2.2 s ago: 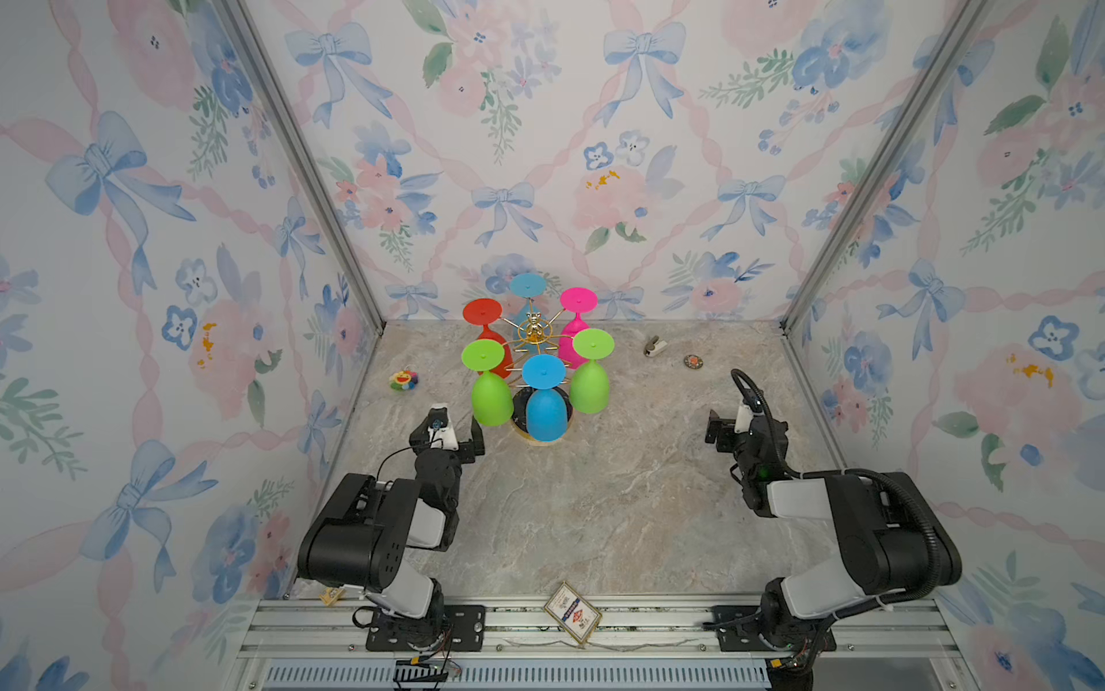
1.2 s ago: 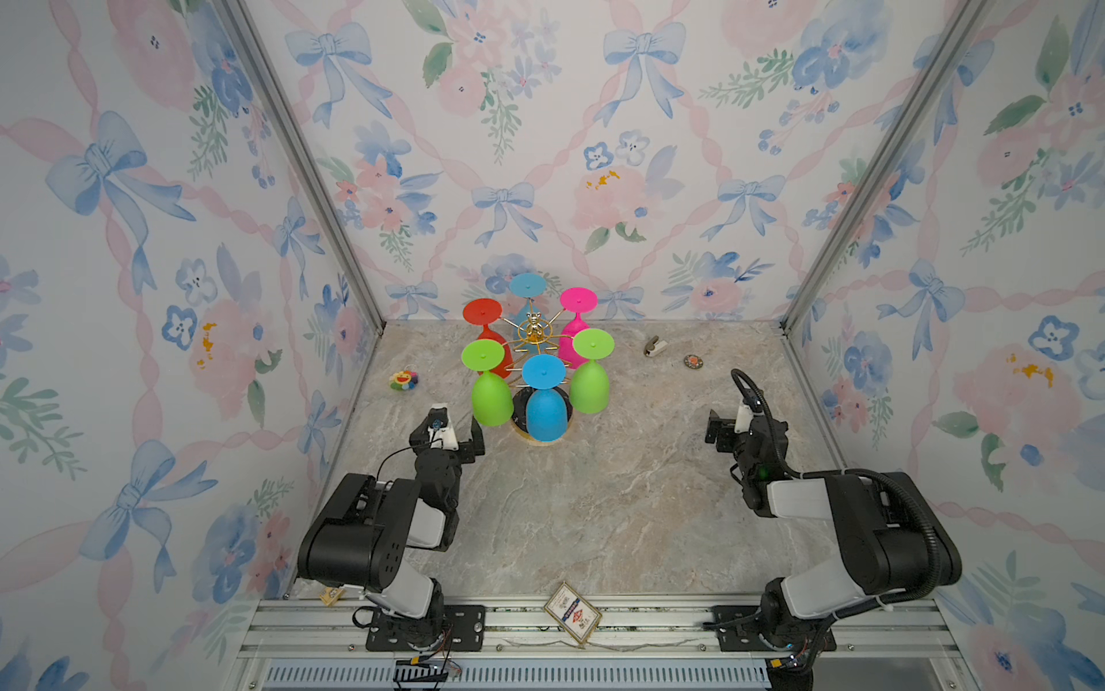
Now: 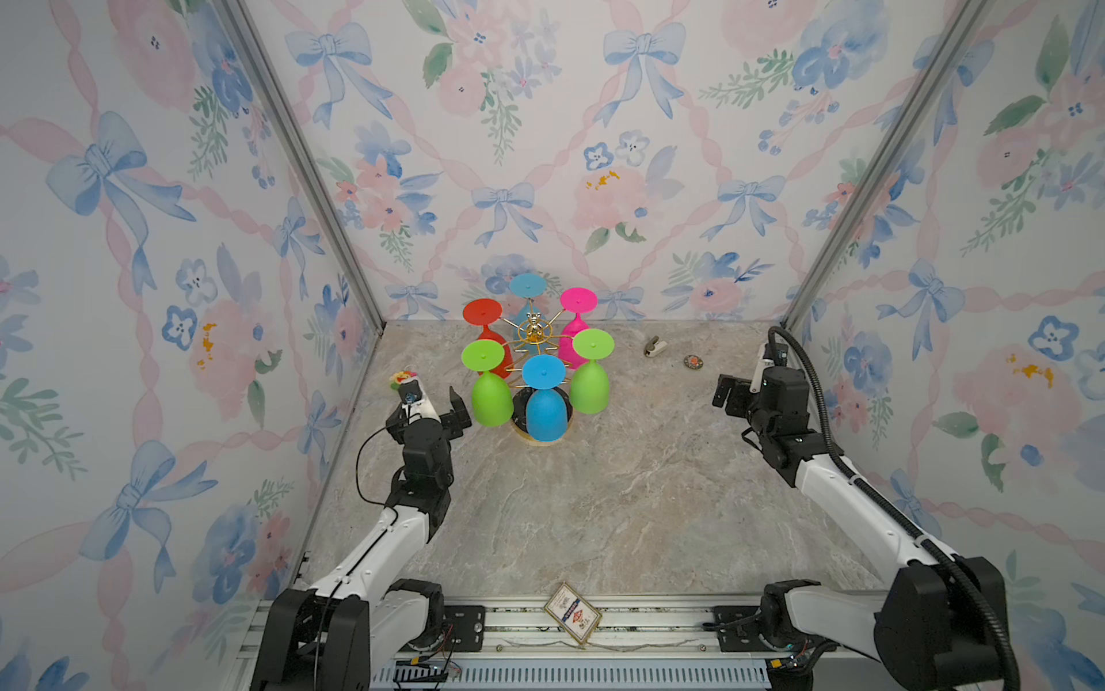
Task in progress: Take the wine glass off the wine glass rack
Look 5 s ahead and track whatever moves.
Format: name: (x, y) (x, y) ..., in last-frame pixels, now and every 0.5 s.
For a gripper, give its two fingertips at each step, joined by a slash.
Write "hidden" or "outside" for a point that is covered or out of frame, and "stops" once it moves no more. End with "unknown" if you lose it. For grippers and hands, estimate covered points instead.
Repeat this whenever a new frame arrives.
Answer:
robot's left gripper: (404, 403)/(451, 389) (390, 381)/(440, 364) (402, 351)/(456, 342) (433, 345)/(484, 347) stops
robot's right gripper: (720, 377)/(766, 386) (704, 366)/(743, 376) (668, 346)/(692, 357) (614, 343)/(627, 355) (606, 338)/(612, 347) (605, 337)/(609, 344) (601, 340)/(603, 344) (602, 340)/(602, 340) (601, 337)/(601, 338) (601, 334)/(601, 335) (589, 337)/(589, 337)

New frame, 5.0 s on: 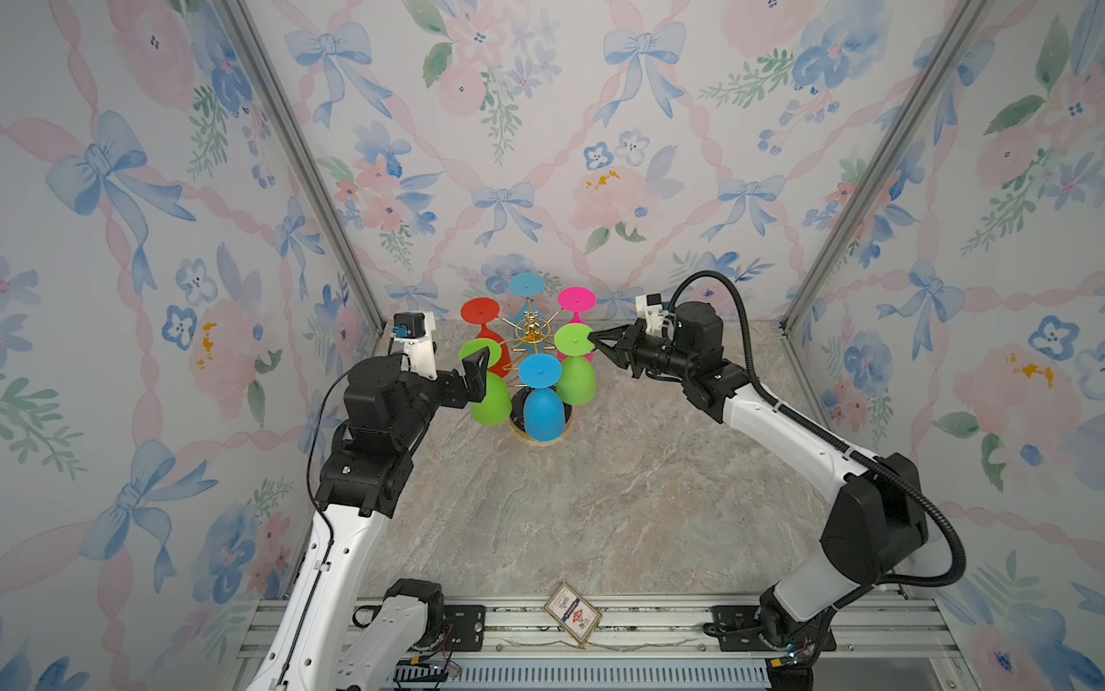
green wine glass: (577, 368) (576, 366) (575, 363) (578, 359) (578, 359) (577, 358) (576, 360) (576, 360) (584, 359) (615, 366) (677, 366)
robot's left gripper: (435, 346)/(486, 351) (433, 346)/(485, 351) (433, 346)/(485, 351) (433, 345)/(485, 350) (433, 345)/(485, 350) (431, 345)/(484, 350) (431, 344)/(483, 350) (432, 344)/(484, 350) (433, 345)/(485, 350) (444, 342)/(493, 348) (510, 341)/(551, 357)
robot's right gripper: (589, 337)/(589, 337) (586, 333)/(586, 334) (587, 330)/(587, 331) (589, 328)/(590, 329) (585, 328)/(585, 328) (583, 328)/(583, 329) (578, 331)/(578, 332) (575, 334)/(576, 335) (588, 332)/(588, 332) (617, 345)/(618, 345) (688, 355)/(688, 356)

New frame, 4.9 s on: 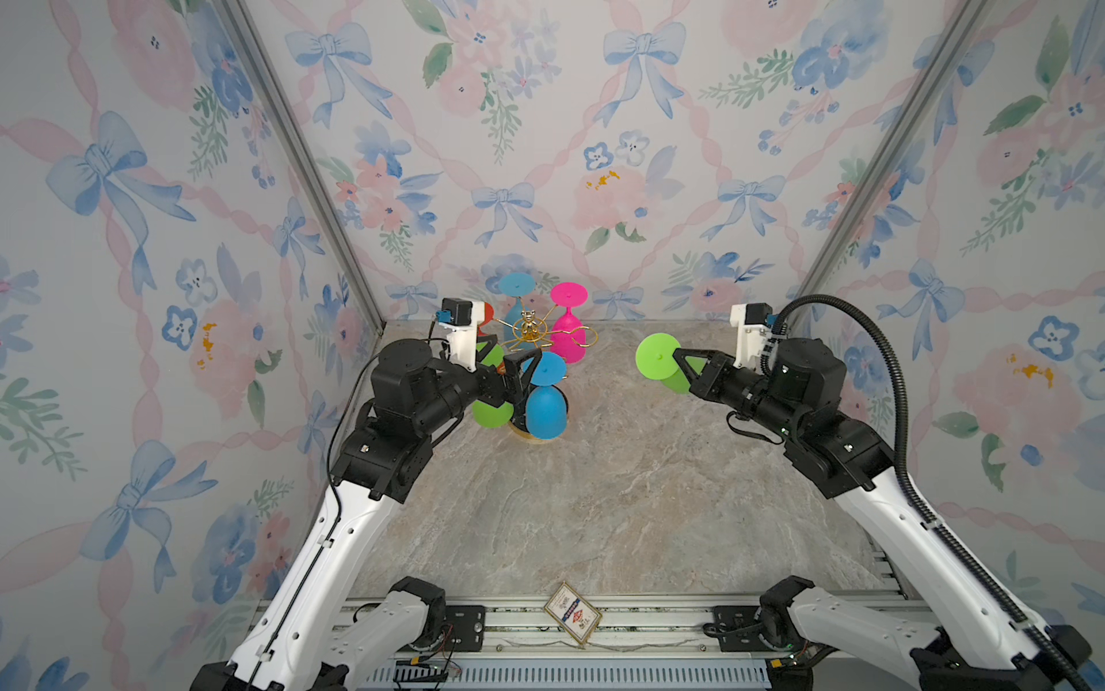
green wine glass: (670, 366) (708, 366) (687, 360) (669, 359) (660, 358) (654, 358) (657, 357) (654, 357) (650, 371) (643, 396) (637, 417)
robot's left gripper: (495, 339)/(538, 352) (570, 355)/(605, 380) (611, 369)/(632, 390) (632, 374)/(641, 390) (642, 383)/(649, 399) (646, 389)/(648, 393) (647, 390)/(647, 391) (645, 390)/(646, 392) (657, 427)/(658, 429) (645, 453)/(646, 456) (627, 475)/(627, 478)
robot's right gripper: (676, 352)/(677, 352) (707, 365)/(708, 365) (697, 372)/(697, 371) (685, 379)/(685, 378) (680, 378)/(680, 377) (679, 378)/(679, 377) (680, 381)/(681, 379) (682, 393)/(693, 374) (732, 349)/(757, 354) (725, 357)/(749, 376) (706, 361)/(726, 382)

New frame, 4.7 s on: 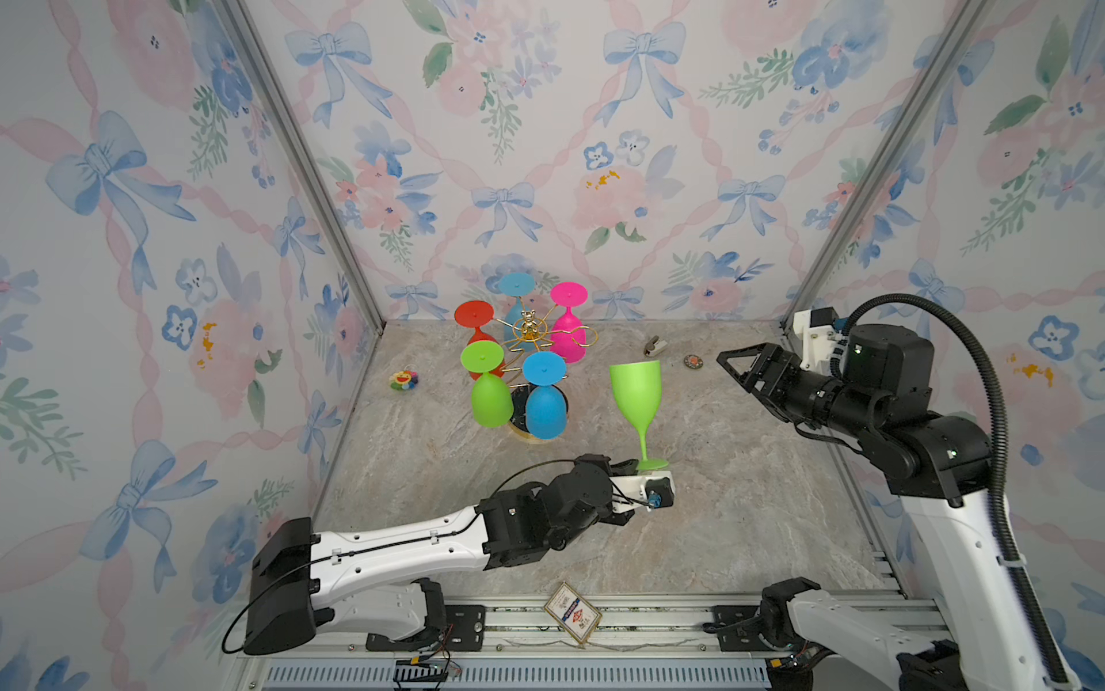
green wine glass: (639, 406) (635, 425) (626, 436) (624, 442) (627, 444) (628, 446) (628, 447) (630, 446) (638, 438) (665, 402) (678, 356)
robot's left gripper: (635, 461)/(635, 463) (623, 478)/(623, 480) (598, 481)/(598, 483) (594, 481)/(593, 483) (596, 483)/(596, 484) (596, 485)/(595, 486) (595, 485)/(594, 486) (596, 482)/(593, 486) (599, 483)/(590, 495) (601, 449)/(611, 480) (584, 409)/(633, 451)
robot's right gripper: (720, 356)/(743, 377) (692, 368)/(712, 387) (673, 397)/(693, 409) (658, 414)/(677, 421) (660, 422)/(675, 426) (654, 427)/(665, 430) (651, 432)/(657, 433) (659, 435)/(660, 435) (669, 430)/(669, 430) (700, 400)/(701, 400) (704, 351)/(705, 352)

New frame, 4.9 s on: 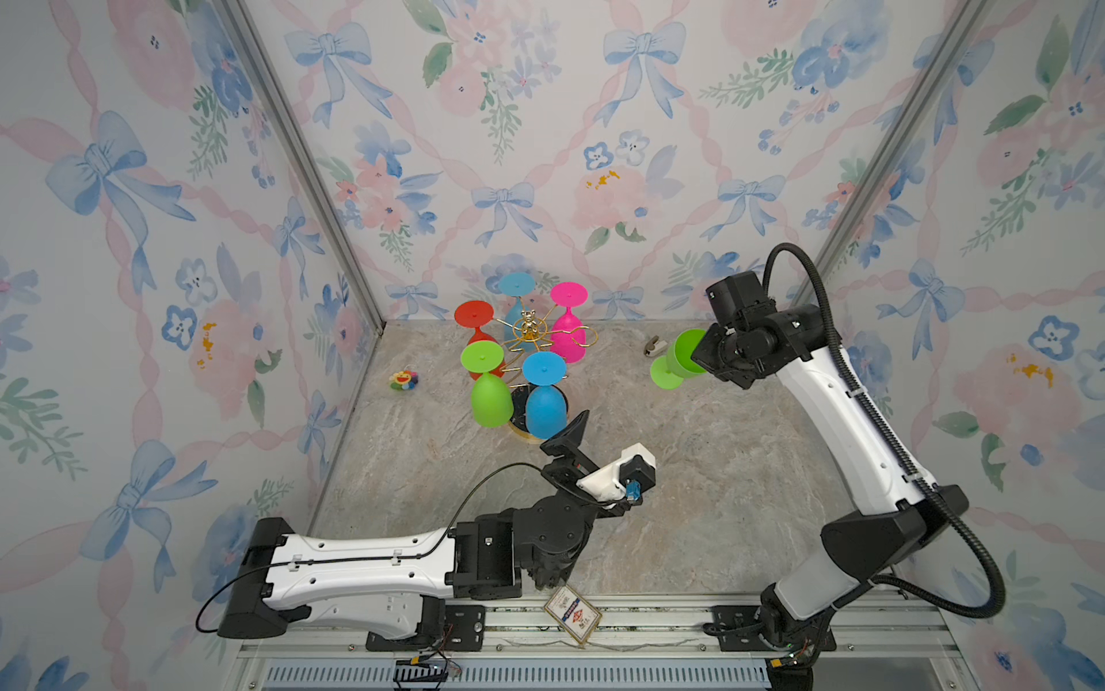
green wine glass: (682, 358) (663, 352) (649, 363) (642, 371) stops
robot's left gripper: (588, 413)/(633, 454) (561, 401)/(618, 437) (550, 400)/(609, 435) (553, 400)/(611, 435) (553, 400)/(611, 435) (549, 399)/(606, 434) (546, 398)/(604, 432) (539, 379)/(596, 408) (521, 348)/(578, 363) (478, 341)/(531, 345) (458, 359)/(513, 365)
robot's right gripper: (712, 362)/(713, 363) (689, 351)/(690, 352) (670, 364)/(671, 365) (665, 371)/(665, 371) (658, 375)/(660, 376) (653, 372)/(659, 376) (648, 367)/(657, 374) (654, 344)/(677, 359) (651, 340)/(669, 355) (598, 344)/(608, 351) (562, 366)/(570, 372)

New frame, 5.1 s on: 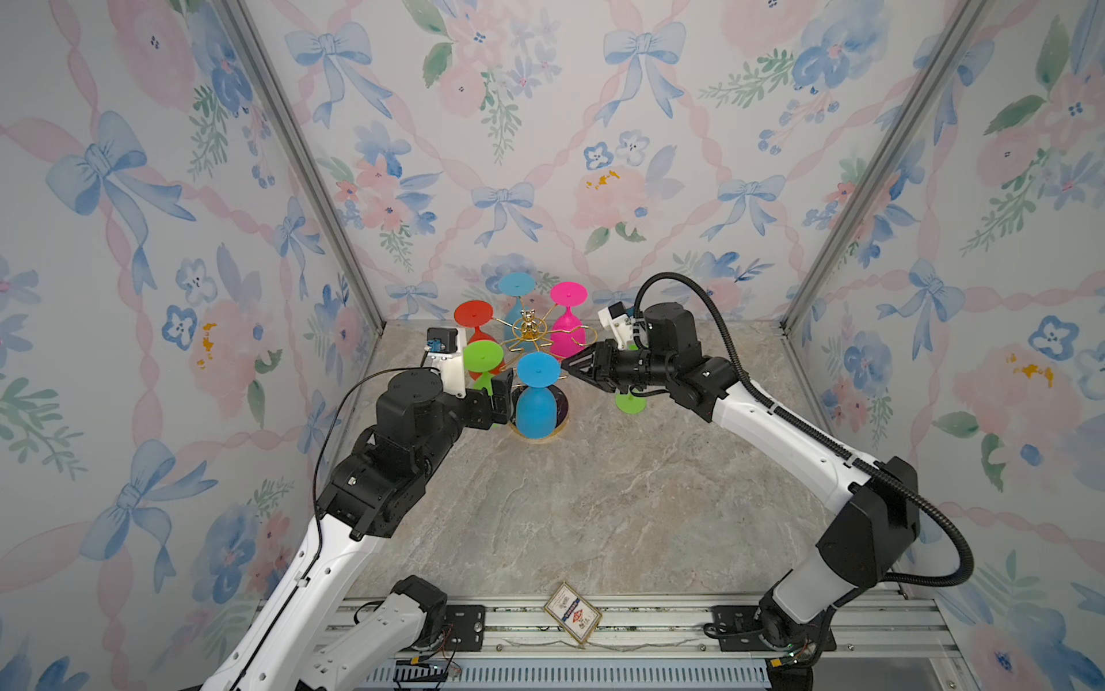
robot's left gripper: (455, 366)/(510, 372) (450, 385)/(505, 394) (450, 389)/(504, 399) stops
robot's right gripper: (561, 365)/(568, 371) (554, 361)/(559, 365) (555, 364)/(557, 367) (556, 362)/(557, 363) (556, 361)/(556, 361) (553, 351)/(554, 351) (550, 346)/(550, 346) (549, 344)/(550, 344) (548, 342)/(548, 342) (543, 337)/(544, 337) (542, 346)/(542, 346)

